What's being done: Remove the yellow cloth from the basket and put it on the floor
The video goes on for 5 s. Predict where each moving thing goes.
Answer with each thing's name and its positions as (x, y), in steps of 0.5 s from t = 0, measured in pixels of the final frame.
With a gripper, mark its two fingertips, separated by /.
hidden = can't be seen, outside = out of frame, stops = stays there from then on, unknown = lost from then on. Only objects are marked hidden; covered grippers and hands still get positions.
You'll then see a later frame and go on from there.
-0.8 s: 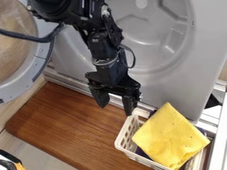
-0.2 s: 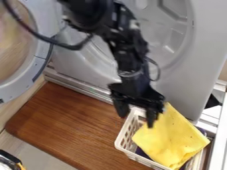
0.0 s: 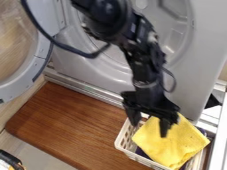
yellow cloth: (170, 137) (171, 140) (172, 143) (170, 145) (168, 141) (164, 127) (157, 110) (127, 107) (107, 110) (103, 119) (100, 129)
black robot gripper: (134, 126)/(163, 137) (140, 136)/(167, 149) (147, 145)/(170, 158) (153, 150)/(166, 157) (153, 146)/(159, 148) (146, 129)/(152, 132) (137, 114)/(143, 117) (110, 110)/(116, 113) (93, 111)/(101, 114) (90, 118)/(103, 120) (88, 124)/(105, 127)

